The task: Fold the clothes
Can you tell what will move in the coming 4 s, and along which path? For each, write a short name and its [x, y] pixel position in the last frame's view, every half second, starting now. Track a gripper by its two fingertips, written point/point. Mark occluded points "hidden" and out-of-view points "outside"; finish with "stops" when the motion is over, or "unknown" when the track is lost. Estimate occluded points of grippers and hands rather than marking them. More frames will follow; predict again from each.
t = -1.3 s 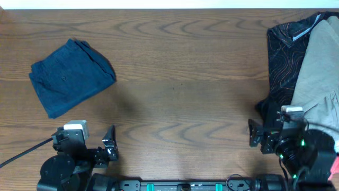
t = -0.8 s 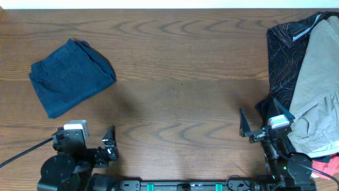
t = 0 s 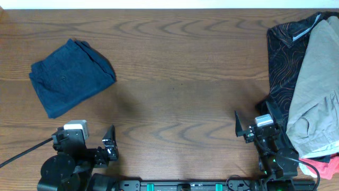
robot's left gripper: [81, 127]/[114, 126] [81, 127]/[114, 126] [80, 128]/[113, 127] [82, 123]/[112, 120] [87, 104]/[115, 102] [92, 109]/[119, 106] stops

